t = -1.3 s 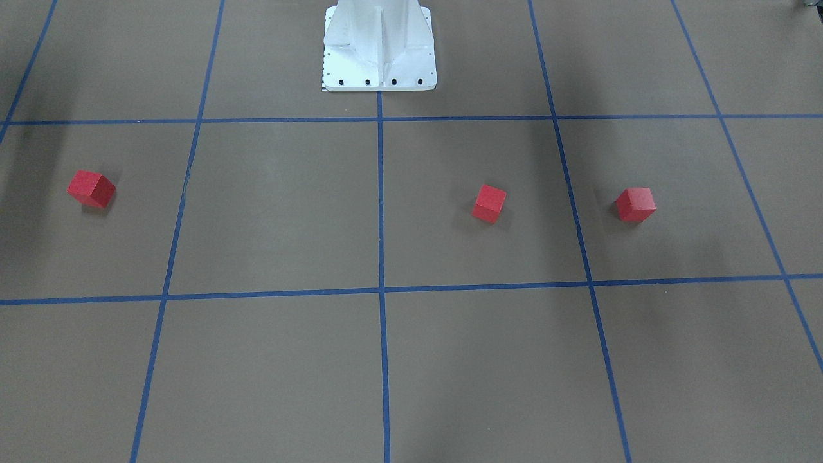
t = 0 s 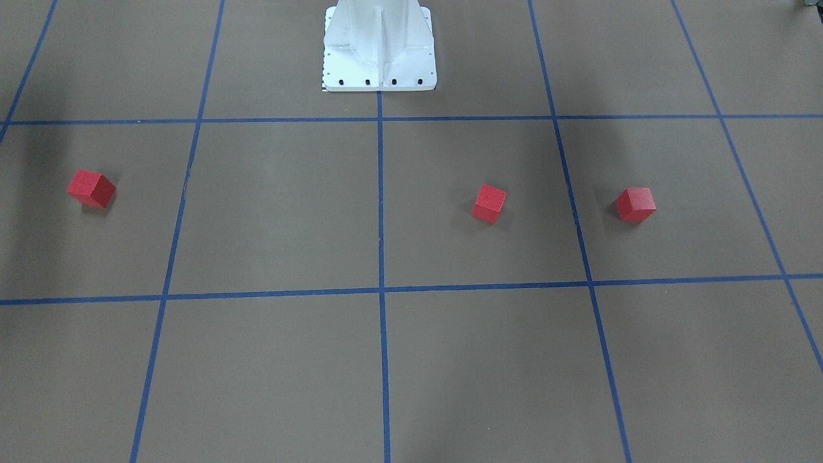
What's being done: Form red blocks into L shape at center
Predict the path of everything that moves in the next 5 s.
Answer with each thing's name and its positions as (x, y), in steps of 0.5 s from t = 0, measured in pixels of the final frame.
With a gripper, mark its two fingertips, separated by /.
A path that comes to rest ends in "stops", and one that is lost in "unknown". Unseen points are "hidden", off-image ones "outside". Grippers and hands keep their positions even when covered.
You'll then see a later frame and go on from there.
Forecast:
red cube block: (91, 189) (91, 189) (91, 189) (91, 189) (91, 189) (91, 189) (107, 191) (125, 194) (204, 214) (266, 205) (327, 192)
robot's right gripper: outside outside (15, 195)/outside (98, 185)/(48, 184) (106, 184)/(58, 183) (105, 189)/(59, 187) (109, 190)/(72, 190) (141, 195)/(115, 198) (217, 215)/(190, 220) (317, 196)/(290, 198) (385, 175)/(360, 177)

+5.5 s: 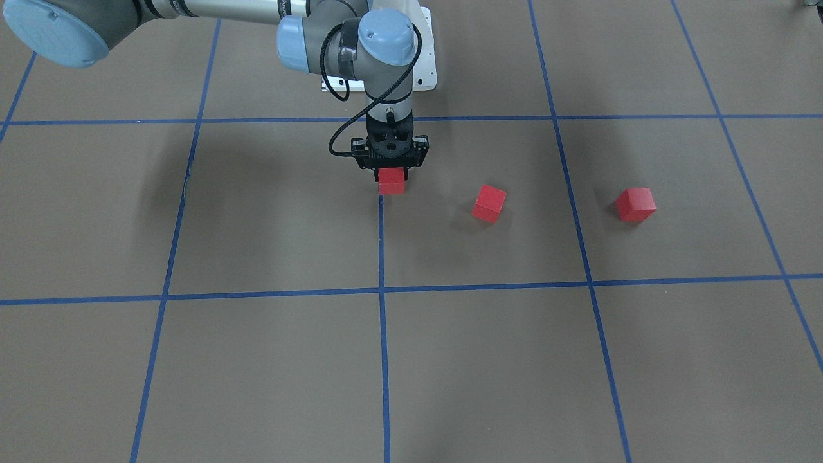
robot's left gripper: outside outside outside outside outside outside outside outside/(799, 173) (702, 203)/(653, 177) (571, 196)/(527, 174) (519, 189)/(477, 170)
robot's right gripper: (404, 179)/(379, 180) (400, 185)/(376, 186) (398, 187)/(373, 188) (394, 188)/(369, 188) (394, 188)/(369, 188) (403, 185)/(363, 185) (388, 188)/(342, 186) (289, 201)/(233, 202) (93, 222)/(24, 234) outside outside

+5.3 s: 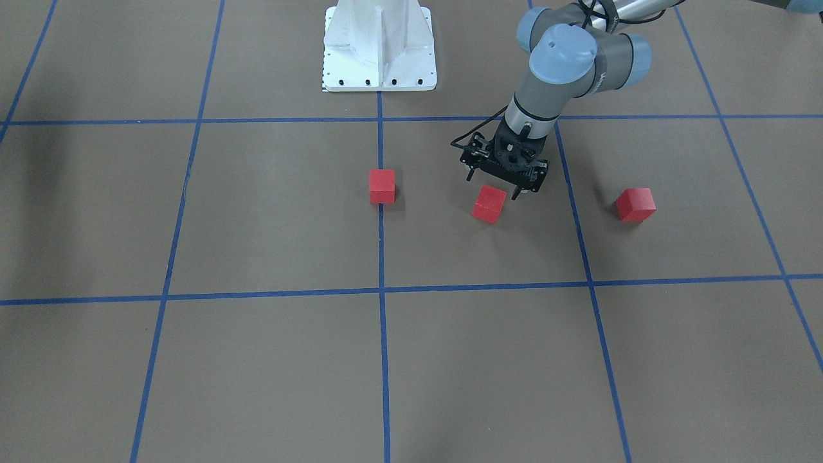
red cube block: (489, 205) (489, 205) (489, 205) (489, 205) (489, 205) (489, 205) (489, 205) (486, 204) (461, 202) (428, 199) (396, 197)
robot's left gripper: (511, 198)/(470, 180) (514, 209)/(473, 193) (514, 214)/(474, 199) (509, 212)/(470, 198) (503, 211)/(466, 198) (502, 211)/(466, 199) (503, 211)/(467, 199) (500, 211)/(469, 201) (480, 209)/(455, 201) (443, 204)/(415, 199) (409, 198)/(381, 196)

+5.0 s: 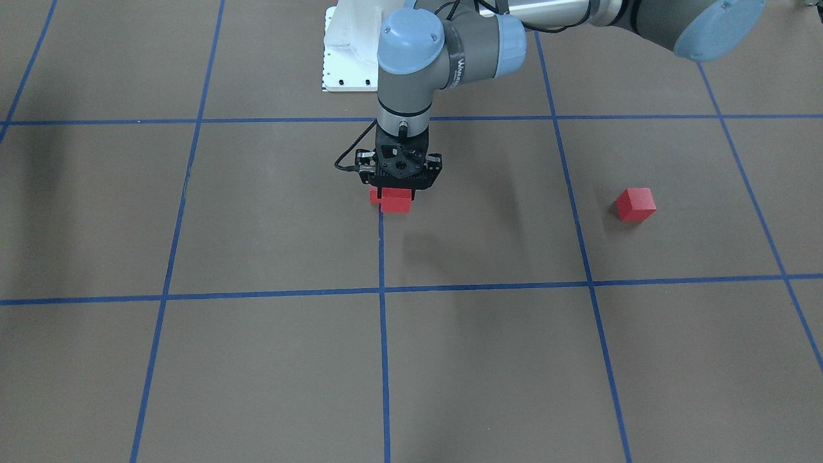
red cube block: (396, 197) (389, 201) (383, 204) stops
robot's left gripper: (409, 198)/(381, 196) (399, 203)/(372, 203) (391, 208)/(365, 208) stops

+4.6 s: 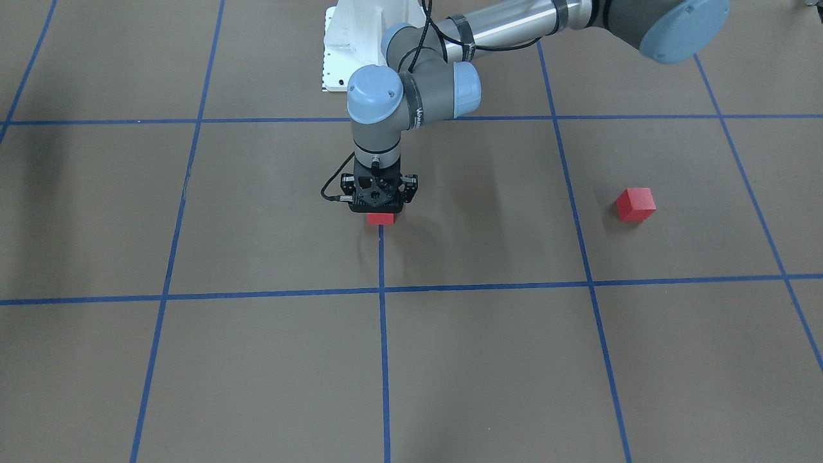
robot's left gripper: (392, 212)/(367, 211) (392, 212)/(367, 211) (392, 212)/(367, 211) (394, 212)/(367, 211) (403, 211)/(359, 209) (408, 201)/(361, 196) (520, 197)/(472, 183) (630, 200)/(580, 185) (660, 204)/(612, 201) (670, 210)/(625, 205) (674, 209)/(630, 205)

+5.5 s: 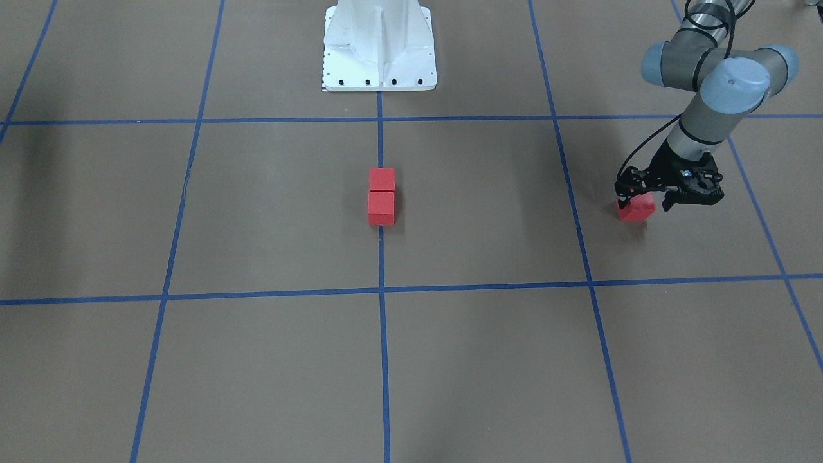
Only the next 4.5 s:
red cube block: (635, 205) (637, 205) (611, 203) (569, 198) (527, 196) (486, 197) (444, 198) (424, 198) (411, 198) (409, 200)
robot's left gripper: (663, 211)/(621, 208) (649, 213)/(621, 211) (637, 213)/(613, 209) (585, 217)/(561, 202) (532, 203)/(512, 184) (489, 200)/(477, 179) (444, 212)/(440, 189) (417, 218)/(416, 196) (407, 214)/(406, 192) (407, 216)/(406, 195)

